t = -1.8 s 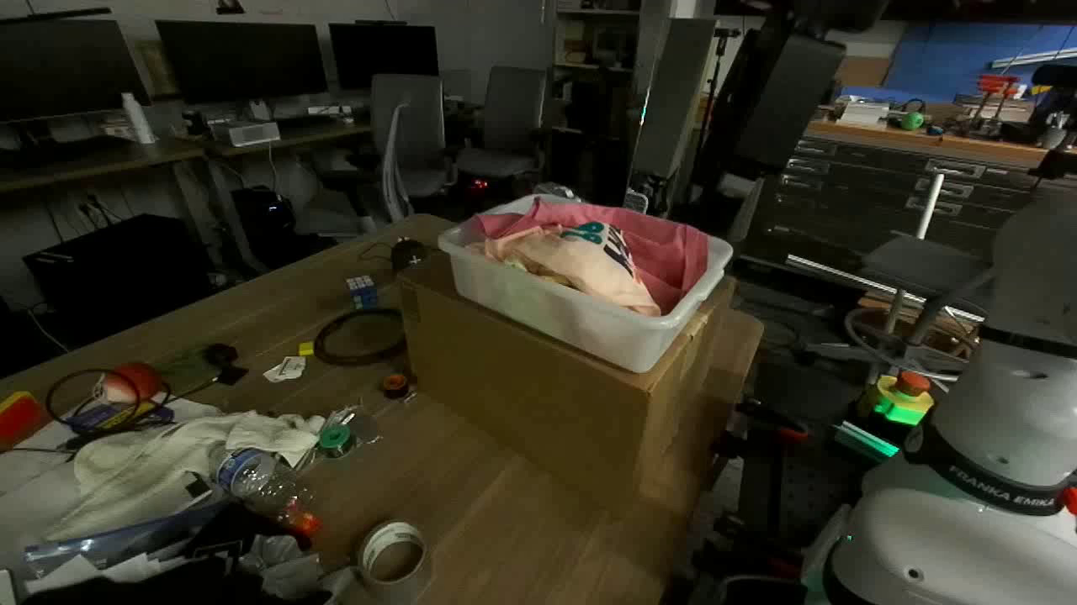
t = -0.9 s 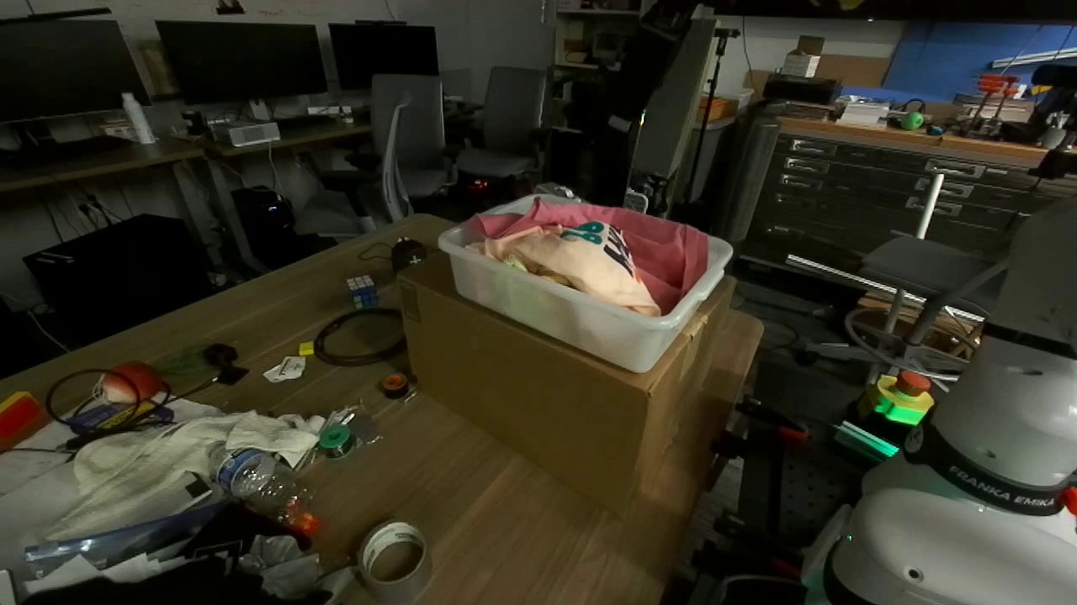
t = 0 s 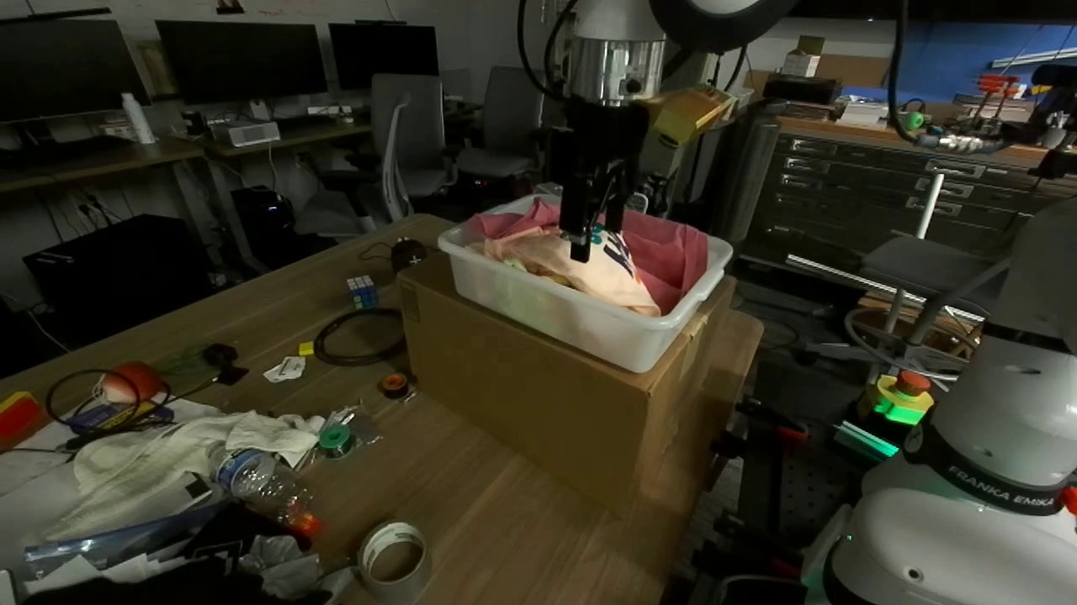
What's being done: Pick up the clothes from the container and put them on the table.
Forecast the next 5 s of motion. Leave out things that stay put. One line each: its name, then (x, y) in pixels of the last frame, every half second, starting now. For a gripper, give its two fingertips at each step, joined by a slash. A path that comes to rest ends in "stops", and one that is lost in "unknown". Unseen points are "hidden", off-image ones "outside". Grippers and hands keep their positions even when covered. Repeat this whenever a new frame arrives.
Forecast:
peach printed shirt: (570, 266) (570, 269) (568, 270) (566, 272) (565, 227) (564, 178) (543, 159) (520, 142) (507, 344) (496, 562) (495, 580)
gripper: (610, 229)/(581, 257) (613, 246)/(582, 273) (601, 256)/(581, 274) (587, 265)/(585, 268) (577, 244)/(574, 246) (594, 92)/(591, 92) outside outside (444, 9)/(443, 10) (474, 111)/(487, 134) (519, 33)/(517, 83)

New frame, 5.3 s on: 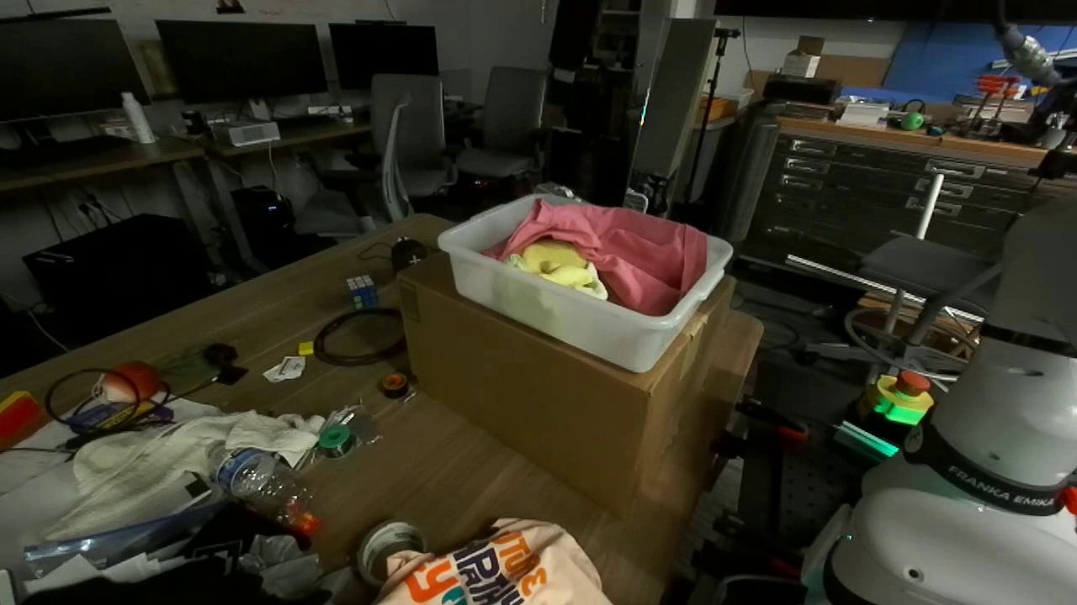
pink shirt: (606, 257) (606, 257) (606, 257) (606, 257) (606, 259) (607, 261) (609, 262) (609, 259) (586, 220) (556, 172) (527, 124)
gripper: (574, 55)/(560, 100) (598, 133)/(581, 172) (578, 167)/(561, 203) (568, 198)/(557, 234) (557, 213)/(548, 250) (564, 222)/(556, 255) (563, 237)/(559, 249) (558, 252)/(558, 253) (553, 159)/(552, 161) outside outside

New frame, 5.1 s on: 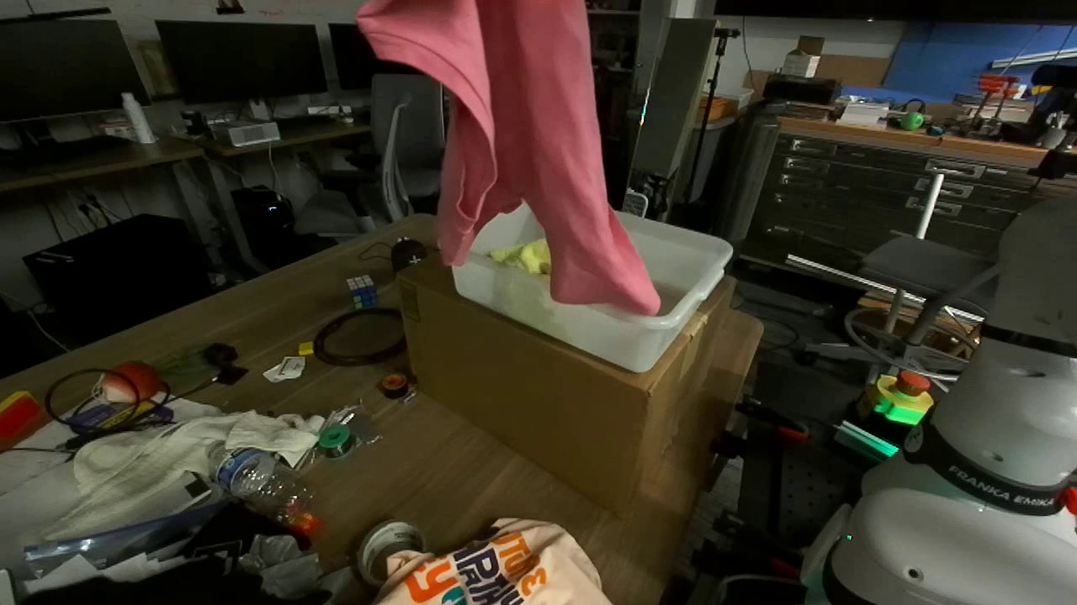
pink shirt: (523, 118) (413, 270) (414, 481) (453, 586) stops
gripper: outside outside outside/(380, 34) (477, 9)/(465, 63) (578, 125)/(551, 164) (628, 197)/(594, 228) (620, 226)/(583, 252) (608, 242)/(572, 268) (598, 264)/(562, 289) (592, 272)/(559, 295) (579, 285)/(567, 293)

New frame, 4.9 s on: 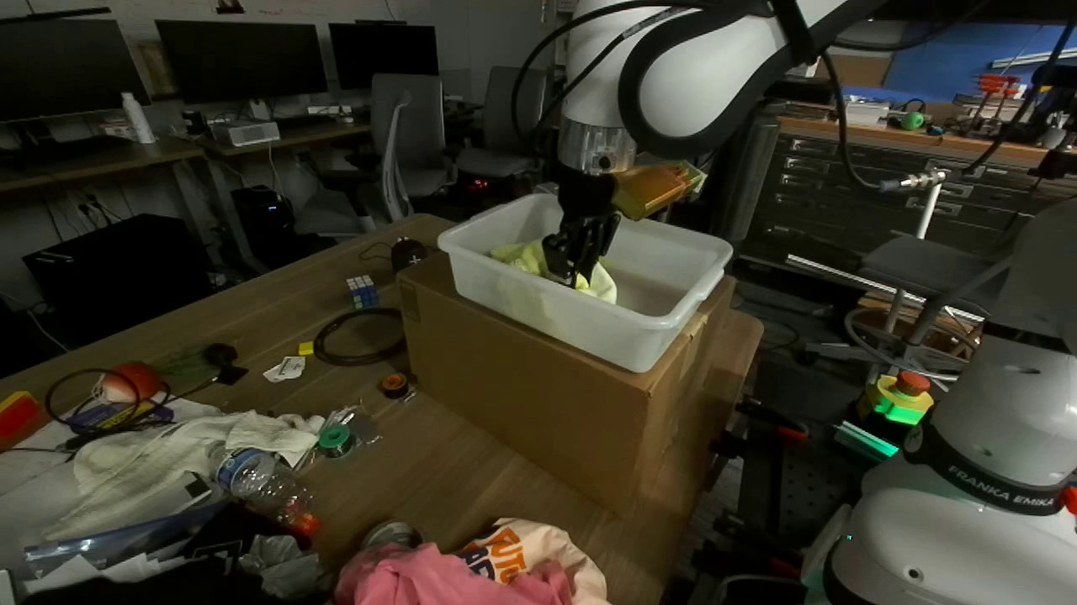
yellow cloth: (547, 272) (542, 245) (536, 210) (530, 145) (487, 115) (398, 174) (391, 437) (409, 573) stops
gripper: (580, 283)/(566, 294) (556, 287)/(552, 288) (538, 186)/(534, 186) (539, 43)/(535, 41) outside outside (386, 6)/(362, 46) (492, 36)/(459, 83) (586, 139)/(554, 181) (627, 202)/(595, 240) (626, 222)/(592, 250)

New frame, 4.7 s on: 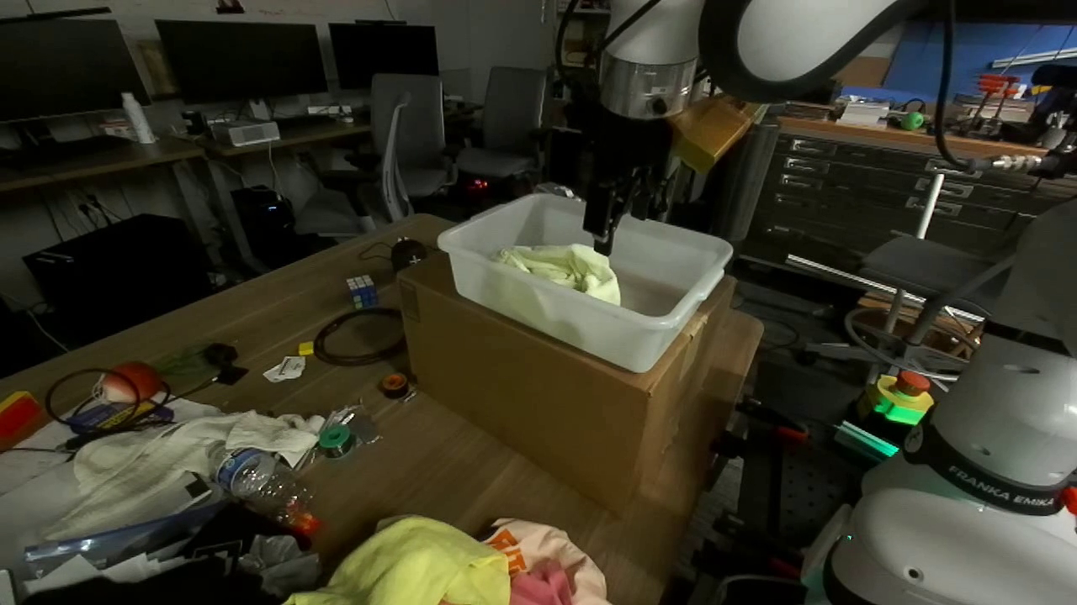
pale green cloth: (560, 282) (560, 282) (560, 283) (560, 284) (560, 286) (556, 283) (550, 279) (543, 267) (526, 206) (508, 123) (405, 115)
gripper: (635, 216)/(603, 250) (608, 220)/(575, 244) (598, 249)/(570, 279) (593, 273)/(567, 305) (593, 282)/(569, 315) (584, 293)/(571, 310) (569, 291)/(568, 292) (551, 252)/(549, 253) (546, 138)/(544, 139) (543, 16)/(541, 16) outside

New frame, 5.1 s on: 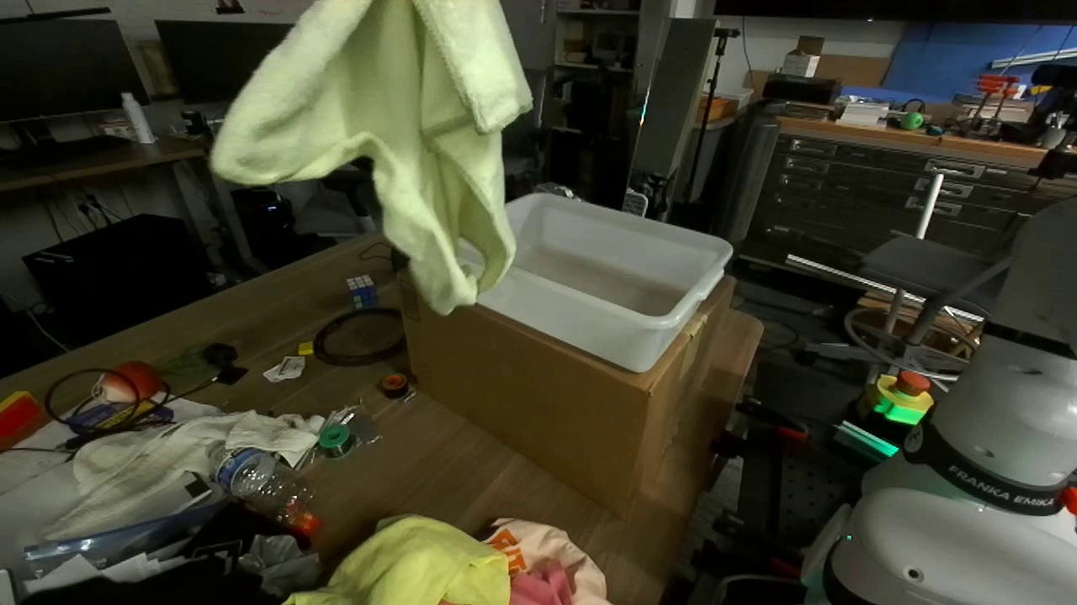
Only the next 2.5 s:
pale green cloth: (390, 114) (351, 368) (437, 594) stops
gripper: outside (352, 19)/(333, 33) (443, 59)/(417, 106) (611, 80)/(590, 133) (721, 101)/(711, 151) (751, 112)/(729, 151)

